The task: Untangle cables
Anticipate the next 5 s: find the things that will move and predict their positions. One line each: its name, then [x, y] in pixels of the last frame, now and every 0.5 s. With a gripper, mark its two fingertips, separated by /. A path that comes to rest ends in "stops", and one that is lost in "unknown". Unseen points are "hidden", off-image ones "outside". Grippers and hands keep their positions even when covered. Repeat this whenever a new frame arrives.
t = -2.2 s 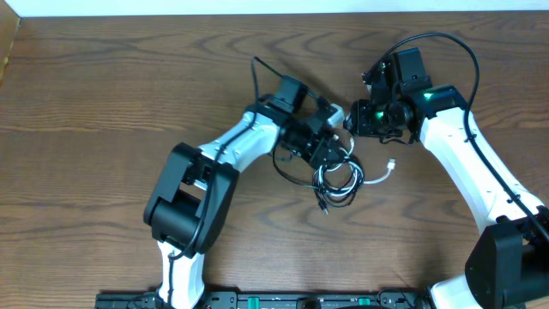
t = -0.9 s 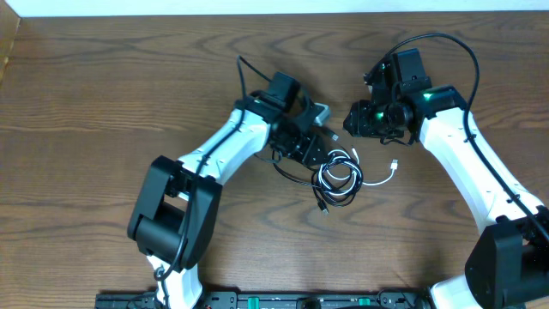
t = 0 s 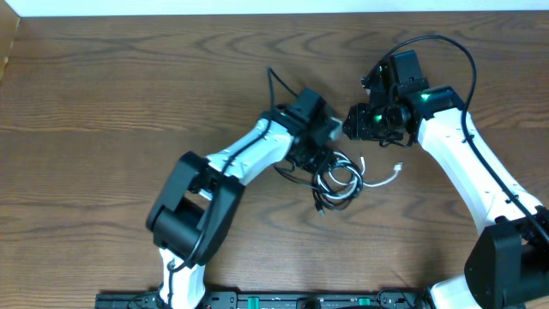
black cable: [326, 179] [319, 146] [331, 140] [334, 143] [332, 145] [328, 147] [326, 148] [326, 148] [326, 148] [329, 148] [335, 149]
white cable: [350, 176] [324, 136] [333, 133] [327, 130] [328, 137] [334, 150] [337, 158] [338, 158] [339, 158] [342, 159] [349, 158]
robot's left gripper: [326, 168]/[327, 168] [325, 121]/[326, 122] [322, 110]/[323, 111] [291, 82]/[292, 82] [248, 63]/[249, 64] [280, 109]/[283, 110] [287, 155]/[291, 154] [302, 167]/[312, 165] [300, 175]/[311, 172] [309, 171]/[320, 168] [323, 172]/[325, 172]
robot's right gripper: [344, 128]/[361, 130] [335, 139]/[349, 139] [344, 147]/[356, 148] [352, 158]/[364, 159] [357, 165]/[370, 166] [346, 153]/[359, 154] [343, 145]/[360, 145] [343, 146]/[361, 146] stops

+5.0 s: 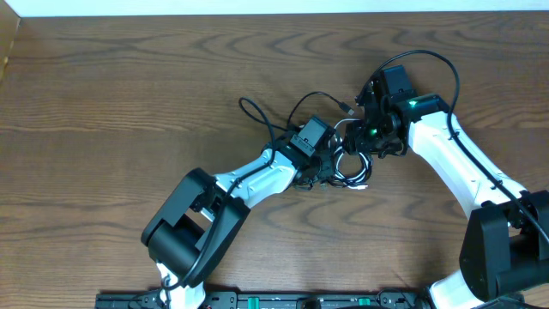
black cable: [335, 149] [327, 144] [319, 130] [317, 133] [311, 133] [308, 135] [316, 139] [324, 143] [329, 144] [329, 139] [330, 135]
white cable: [349, 158] [338, 154] [325, 139] [325, 143] [322, 145] [320, 148] [324, 150] [327, 152] [330, 152] [334, 148] [338, 142]
robot's left gripper: [323, 172]/[325, 172] [311, 159]/[312, 159] [318, 141]/[319, 141] [311, 137]/[313, 136] [311, 137]/[313, 136] [309, 136]/[310, 136] [312, 136]/[314, 136] [310, 135]/[312, 135] [275, 149]/[303, 141] [313, 142]/[324, 138] [318, 142]/[325, 139]
robot's right gripper: [344, 146]/[364, 146] [344, 146]/[365, 146] [324, 141]/[343, 138] [323, 140]/[339, 140] [313, 135]/[329, 136] [304, 136]/[318, 137] [308, 130]/[321, 132] [327, 148]/[334, 149] [340, 154]/[340, 154] [331, 154]/[331, 154] [325, 127]/[325, 127]

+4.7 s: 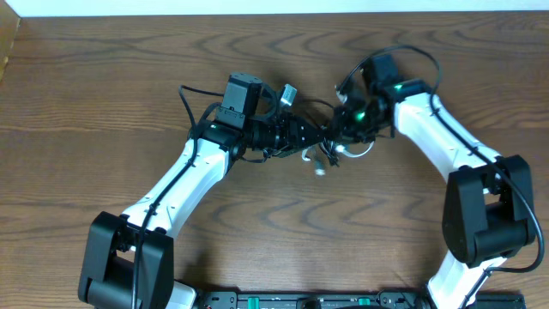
black cable: [329, 137] [330, 135] [330, 136] [329, 136] [327, 129] [326, 120] [356, 139] [353, 149] [336, 149] stops
white cable: [335, 146] [338, 143] [336, 144] [335, 144] [333, 137] [329, 129] [357, 147] [353, 157] [339, 156] stops
robot's left gripper: [316, 142]/[324, 138] [312, 152]/[320, 147] [307, 150]/[323, 138] [316, 141]/[319, 138] [322, 138]/[323, 138] [306, 109]/[307, 109] [280, 95]/[281, 94] [254, 121]/[255, 121] [286, 120]/[289, 119] [306, 145]/[317, 144] [302, 147]/[320, 148]
robot's right gripper: [324, 136]/[324, 136] [324, 126]/[324, 126] [325, 127]/[325, 127] [325, 127]/[325, 127] [327, 128]/[327, 128] [353, 142]/[353, 142] [368, 153]/[368, 153] [387, 153]/[391, 155] [360, 149]/[373, 154] [389, 150]/[405, 158] [389, 149]/[406, 157]

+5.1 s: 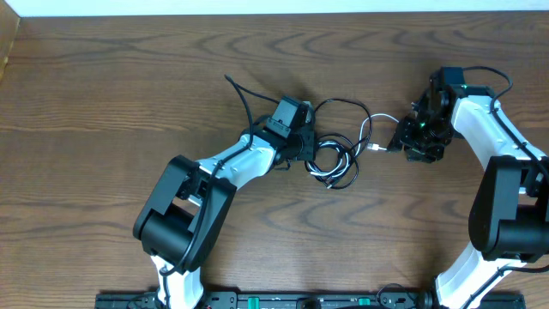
black cable: [336, 149] [341, 153] [335, 140] [331, 127] [333, 111] [332, 105] [327, 112] [328, 127] [327, 135] stops
white cable: [342, 154] [347, 154] [332, 142] [326, 128] [334, 116] [336, 115] [345, 124] [333, 129] [327, 134] stops
robot's left gripper: [304, 147]/[317, 148] [318, 156]/[320, 156] [313, 122]/[314, 122] [325, 100]/[326, 100] [327, 77]/[328, 76] [298, 65]/[299, 64] [273, 57]/[273, 56] [272, 109]/[278, 104] [275, 125]/[300, 114] [267, 145]/[292, 140] [301, 134]/[324, 133]
robot's right gripper: [389, 149]/[406, 156] [388, 147]/[398, 151] [358, 103]/[378, 101] [332, 118]/[348, 117] [346, 128]/[351, 129] [357, 141]/[357, 141] [370, 153]/[370, 153] [354, 156]/[354, 156] [352, 145]/[352, 145] [347, 143]/[347, 143] [345, 144]/[345, 144]

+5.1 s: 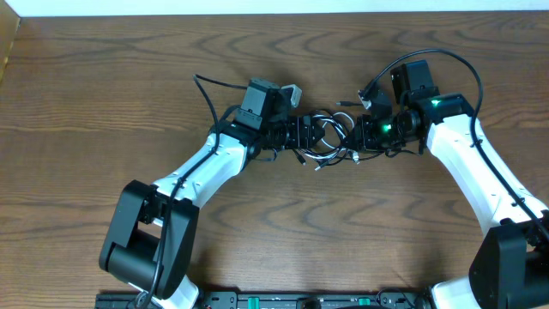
black cable: [329, 138] [328, 137] [334, 143] [350, 152] [358, 163] [355, 168] [344, 164] [335, 152] [332, 144] [330, 136] [334, 127]
white cable: [325, 136] [323, 134] [318, 138] [340, 147] [351, 158] [347, 164] [336, 157] [326, 138] [322, 131] [319, 127] [326, 120]
robot's left gripper: [302, 134]/[324, 133] [313, 142]/[315, 142] [297, 143]/[298, 142] [337, 138]/[337, 138] [340, 151]/[340, 151] [344, 153]/[344, 153] [347, 140]/[347, 140] [331, 110]/[331, 110] [324, 96]/[324, 96] stops
robot's right gripper: [345, 143]/[345, 143] [342, 134]/[342, 134] [427, 120]/[427, 120] [365, 116]/[386, 113] [339, 117]/[356, 108] [340, 129]/[352, 123] [330, 133]/[339, 130] [346, 129]/[359, 130] [362, 97]/[381, 96] [335, 102]/[351, 98] [345, 92]/[348, 92]

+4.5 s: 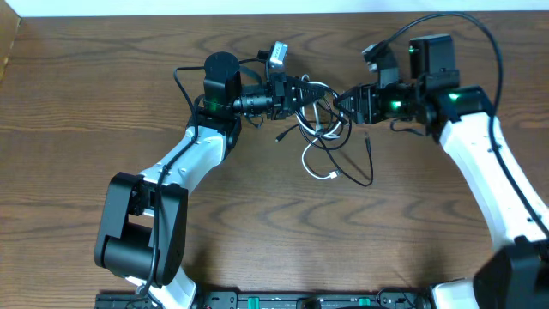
black cable: [330, 136] [334, 127] [336, 122] [339, 127] [347, 136] [349, 143] [348, 147] [347, 151] [351, 152] [352, 152] [355, 154]
white cable: [319, 127] [326, 120] [328, 118] [329, 127] [340, 135] [344, 141] [343, 146] [342, 150] [346, 151] [347, 150] [351, 151]
robot's left gripper: [323, 94]/[323, 93] [325, 95]/[326, 94] [326, 97]/[327, 97] [329, 102]/[329, 102] [320, 101]/[327, 101] [305, 92]/[311, 92] [325, 99]/[334, 98] [333, 105]/[342, 93] [342, 110]/[347, 102] [343, 105]/[346, 98] [346, 100]/[347, 96]
robot's right gripper: [335, 102]/[351, 98] [345, 92]/[348, 92] [327, 97]/[342, 93] [333, 106]/[335, 105] [358, 111]/[358, 111] [352, 126]/[352, 126] [348, 129]/[348, 129] [352, 130]/[352, 130] [356, 130]/[356, 130] stops

